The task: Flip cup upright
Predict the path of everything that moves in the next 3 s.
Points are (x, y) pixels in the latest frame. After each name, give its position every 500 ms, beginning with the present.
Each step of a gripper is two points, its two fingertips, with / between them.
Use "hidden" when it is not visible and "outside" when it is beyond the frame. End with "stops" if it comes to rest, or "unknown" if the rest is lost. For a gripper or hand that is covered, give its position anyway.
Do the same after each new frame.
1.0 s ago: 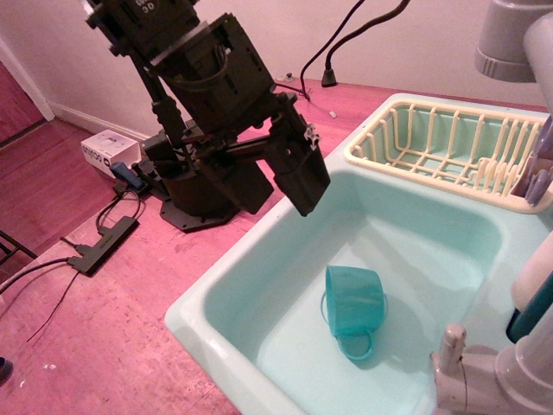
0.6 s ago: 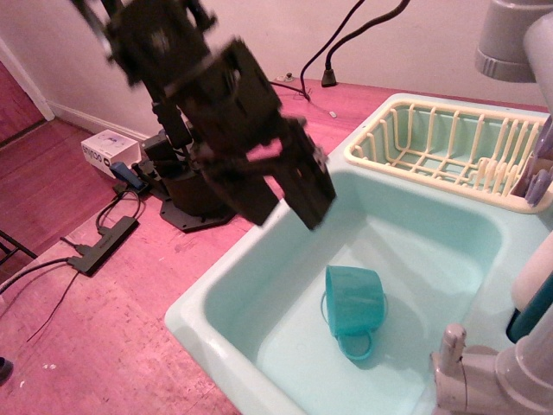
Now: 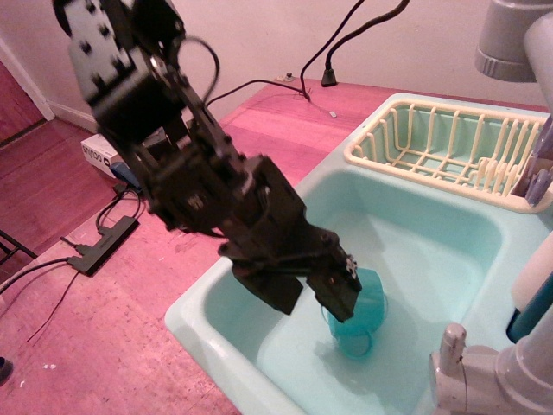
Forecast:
teal plastic cup: (354, 307) (356, 304) (371, 288) (375, 282) stops
black robot gripper: (289, 314)/(343, 321) (309, 330)/(362, 336) (365, 309)/(407, 311) (402, 290)/(438, 291) (404, 268)/(455, 268) (393, 229)/(471, 228) (392, 230)/(470, 229)

